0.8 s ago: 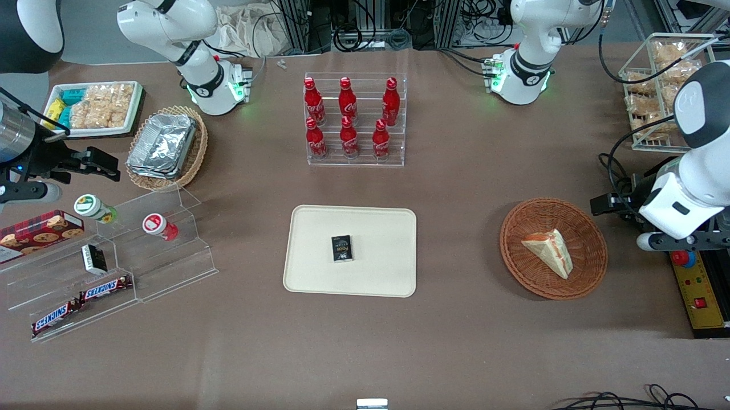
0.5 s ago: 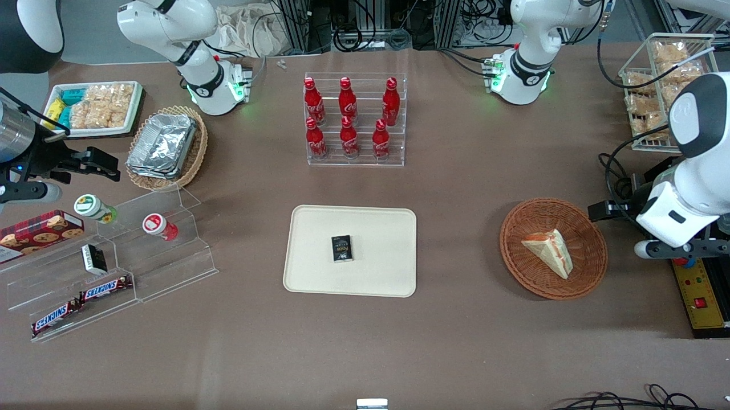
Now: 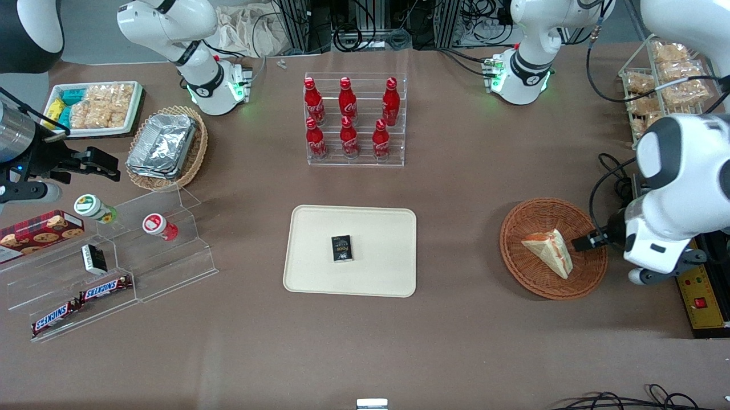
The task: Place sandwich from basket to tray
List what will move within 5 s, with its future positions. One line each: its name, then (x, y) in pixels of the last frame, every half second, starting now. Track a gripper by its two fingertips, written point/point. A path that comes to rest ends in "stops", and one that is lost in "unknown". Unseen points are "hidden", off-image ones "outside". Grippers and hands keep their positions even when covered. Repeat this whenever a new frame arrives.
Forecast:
wrapped triangular sandwich: (550, 252) (550, 252) (550, 252) (550, 252) (555, 252) (533, 233) (487, 222) (445, 236) (403, 251) stops
gripper: (579, 250)/(614, 236) (556, 255)/(580, 234) (549, 253)/(572, 233) (545, 257)/(565, 238) (553, 260)/(560, 252) (561, 230)/(567, 226) (458, 209)/(465, 207) (411, 228)/(417, 227) (399, 241)/(405, 241) (392, 246)/(409, 245) (403, 241)/(437, 236)

